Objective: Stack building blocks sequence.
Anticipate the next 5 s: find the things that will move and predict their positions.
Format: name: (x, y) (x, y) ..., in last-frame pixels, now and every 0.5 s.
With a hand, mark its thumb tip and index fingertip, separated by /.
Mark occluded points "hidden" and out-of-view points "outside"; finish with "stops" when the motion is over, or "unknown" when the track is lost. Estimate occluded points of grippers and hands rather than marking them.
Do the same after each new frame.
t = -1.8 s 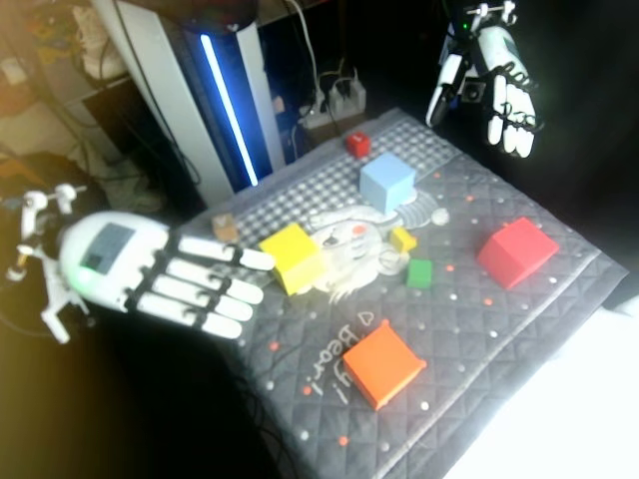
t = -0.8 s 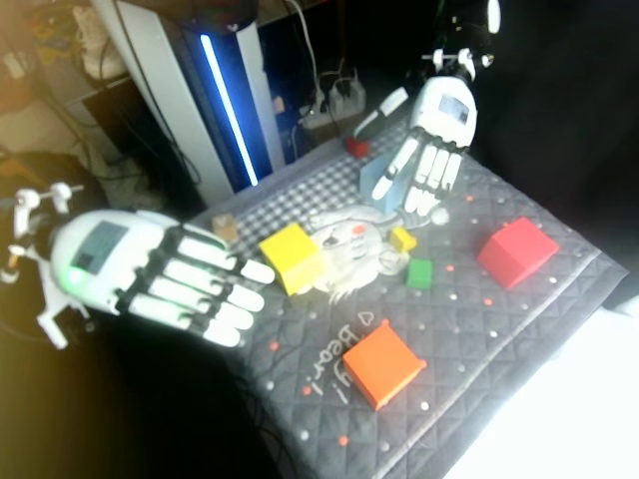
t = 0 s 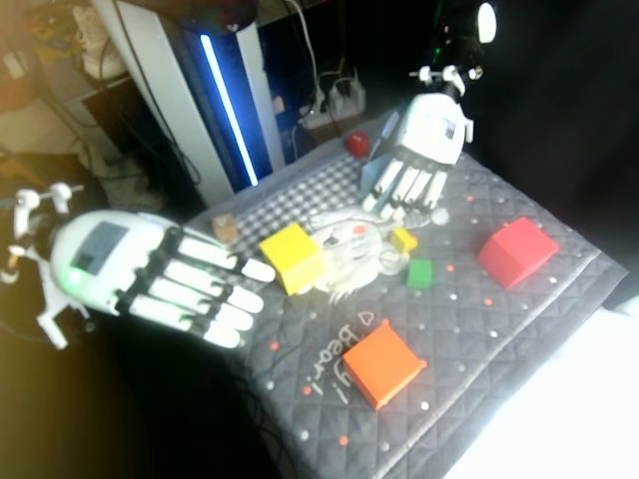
light blue cube: (387, 183) (419, 176) (542, 181) (532, 216) (533, 221) (534, 226) (535, 230) stops
right robot hand: (370, 162)/(366, 209) (399, 158)/(408, 199) (500, 175)/(546, 199) (498, 207)/(542, 242) (497, 212)/(540, 250) (496, 217)/(539, 257) (491, 224)/(553, 274) (487, 228)/(562, 287) (482, 229)/(569, 292) (477, 227)/(577, 294) (467, 169)/(593, 221)

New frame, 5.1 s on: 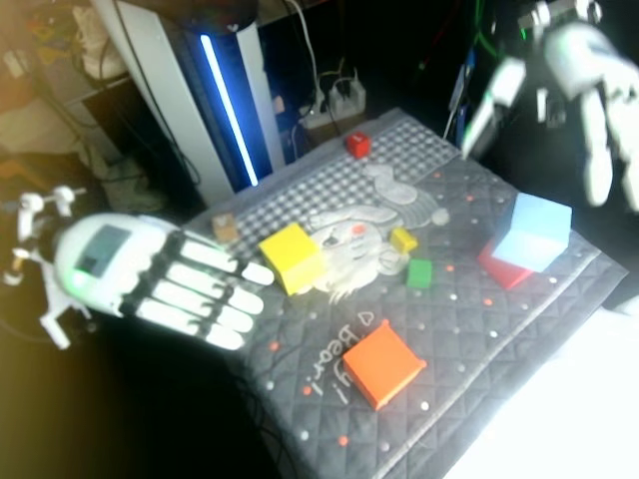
large yellow cube: (293, 258) (293, 258) (293, 258) (293, 258) (294, 258) (345, 261) (381, 326) (392, 346) (398, 351) (399, 355) (399, 358)
left robot hand: (218, 250)/(272, 277) (240, 213)/(294, 210) (262, 219)/(333, 210) (272, 232)/(349, 225) (270, 243)/(337, 239) (314, 248)/(381, 257) (354, 307)/(423, 324) (365, 325)/(433, 340) (370, 329)/(437, 342) (370, 331)/(448, 345) (369, 334)/(459, 348)
right robot hand: (465, 155)/(597, 203) (418, 95)/(505, 109) (421, 91)/(513, 94) (427, 92)/(525, 93) (432, 98)/(527, 98) (430, 103)/(521, 106) (428, 104)/(520, 110) (426, 104)/(517, 113) stops

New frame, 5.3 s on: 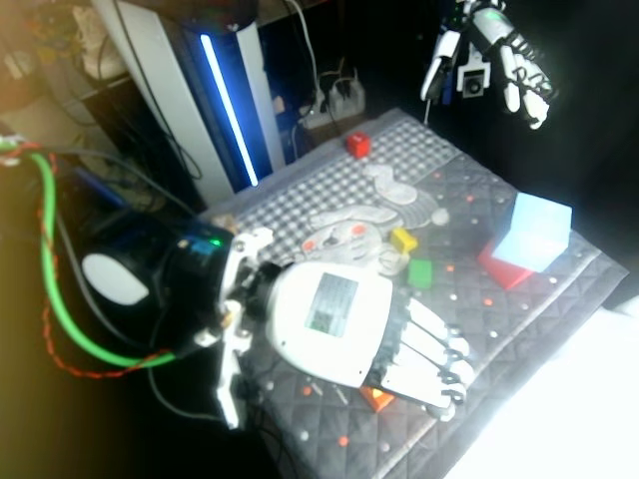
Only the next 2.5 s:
left robot hand: (368, 335)/(466, 350) (367, 335)/(468, 349) (363, 334)/(466, 344) (361, 331)/(472, 339) (360, 328)/(482, 332) (372, 309)/(483, 308)

